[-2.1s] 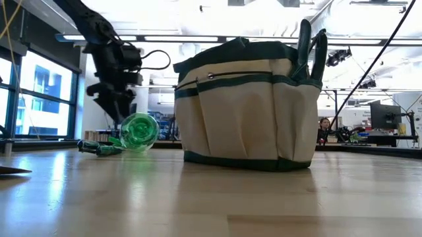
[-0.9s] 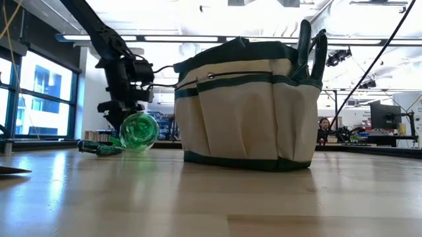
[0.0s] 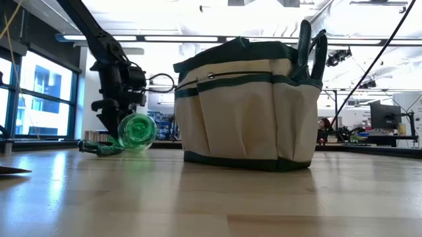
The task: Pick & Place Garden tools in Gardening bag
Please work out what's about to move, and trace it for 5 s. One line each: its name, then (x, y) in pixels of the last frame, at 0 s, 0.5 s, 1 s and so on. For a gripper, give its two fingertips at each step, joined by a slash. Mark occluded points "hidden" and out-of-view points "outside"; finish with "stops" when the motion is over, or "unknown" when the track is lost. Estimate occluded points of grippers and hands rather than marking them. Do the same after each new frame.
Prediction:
green spray bottle: (136, 132) (144, 125) (148, 123) (149, 121) (150, 101) (158, 54) (166, 8) (182, 1) (187, 3) (194, 6) (200, 9)
robot's left gripper: (127, 139)/(118, 139) (129, 149)/(121, 150) (127, 151)/(124, 152) (126, 150)/(125, 151) (126, 135)/(124, 134) (142, 99)/(139, 99) (166, 48)/(162, 45) (187, 17)/(181, 12) (191, 27)/(186, 27) (202, 36)/(199, 41) (204, 29)/(201, 35)
robot's right gripper: outside/(309, 4) outside/(308, 3) outside/(305, 7) outside/(305, 7) outside/(308, 4) outside (374, 52)/(388, 55) (377, 53)/(389, 56) (378, 47)/(389, 51) (374, 46)/(386, 50) (372, 39)/(382, 44)

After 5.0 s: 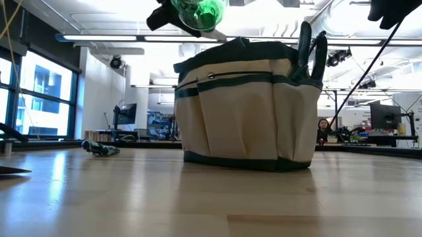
green spray bottle: (200, 9) (209, 21) (217, 32) (226, 30) (226, 28) (231, 29) (226, 26) (220, 38) (220, 42) stops
robot's left gripper: (204, 29)/(201, 35) (212, 30)/(209, 36) (226, 43)/(222, 50) (228, 41)/(225, 48) (232, 52)/(229, 58) (237, 44)/(234, 50) (231, 40)/(228, 47) (223, 52)/(220, 58) (222, 58)/(219, 64) stops
robot's right gripper: (372, 39)/(382, 44) (378, 32)/(387, 39) (377, 32)/(386, 39) (377, 31)/(386, 38) (382, 28)/(390, 36) (384, 26)/(391, 35) (353, 11)/(342, 22) (300, 23)/(290, 33) (286, 59)/(277, 64) (294, 83)/(283, 88) (286, 86)/(286, 86)

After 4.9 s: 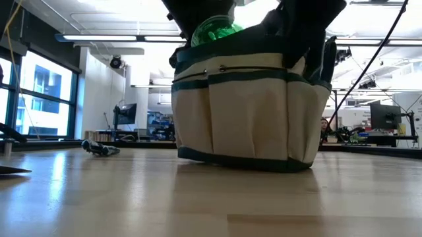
green spray bottle: (218, 41) (212, 47) (214, 54) (217, 57) hidden hidden hidden hidden hidden hidden hidden
beige and green gardening bag: (249, 101) (249, 101) (250, 101) (250, 101) (251, 101) (252, 101) (259, 101) stops
robot's left gripper: (223, 61)/(219, 67) (224, 64)/(220, 71) (226, 62)/(217, 75) (228, 50)/(217, 67) (232, 39)/(219, 58) (234, 26)/(220, 46) outside outside (171, 25)/(168, 27) (170, 63)/(168, 62) (187, 86)/(185, 83)
robot's right gripper: (287, 86)/(286, 86) (286, 86)/(286, 86) (285, 86)/(285, 86) (285, 85)/(285, 85) (285, 86)/(284, 86) (284, 86)/(284, 86) (287, 86)/(287, 86) (290, 83)/(287, 86) (292, 81)/(283, 88) (274, 41)/(268, 47) outside/(259, 12)

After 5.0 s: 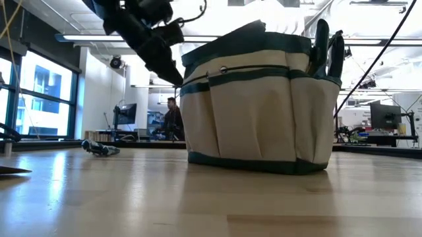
robot's left gripper: (187, 86)/(185, 83) (206, 76)/(203, 72) (212, 63)/(207, 58) (209, 47)/(200, 41) (202, 54)/(195, 40) (204, 64)/(200, 47) (211, 74)/(207, 59) (215, 69)/(210, 52) (217, 64)/(214, 55) (214, 67)/(213, 61) (214, 65)/(213, 61)
robot's right gripper: outside/(259, 12) outside/(262, 5) outside/(262, 6) (274, 2)/(269, 13) stops

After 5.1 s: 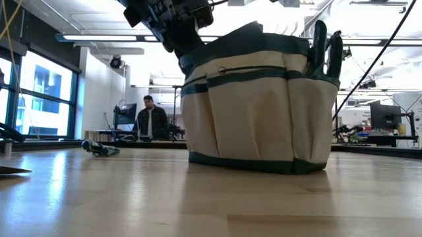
green spray bottle: hidden (229, 71) (232, 61) (234, 51) hidden hidden hidden hidden hidden hidden hidden
beige and green gardening bag: (258, 101) (259, 101) (254, 101) (249, 100) (244, 99) (239, 98) stops
robot's left gripper: (213, 64)/(212, 59) (219, 41)/(218, 37) (221, 17)/(219, 11) (223, 5)/outside (227, 28)/(223, 23) (230, 31)/(226, 26) (234, 41)/(229, 34) (235, 44)/(228, 32) (222, 15)/(217, 4) (190, 14)/(187, 1) (175, 32)/(174, 22)
robot's right gripper: (275, 3)/(270, 15) (275, 3)/(270, 15) (275, 4)/(270, 15) (275, 3)/(270, 15) (277, 5)/(272, 16) (277, 5)/(272, 16) (277, 5)/(272, 16) (277, 4)/(272, 16) (276, 15)/(273, 24) (272, 16)/(270, 24) (270, 14)/(268, 22)

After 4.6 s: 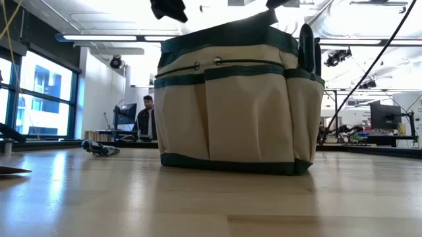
robot's left gripper: (187, 21)/(185, 11) (175, 34)/(173, 25) (175, 30)/(171, 22) (169, 37)/(161, 26) (170, 41)/(149, 33) (172, 48)/(152, 38) (169, 53)/(142, 37) (169, 53)/(143, 37) (169, 53)/(143, 37) (168, 52)/(141, 36) (154, 54)/(120, 29)
robot's right gripper: (270, 14)/(268, 22) (270, 14)/(268, 22) (271, 14)/(268, 22) (273, 13)/(270, 22) outside outside outside outside outside outside outside

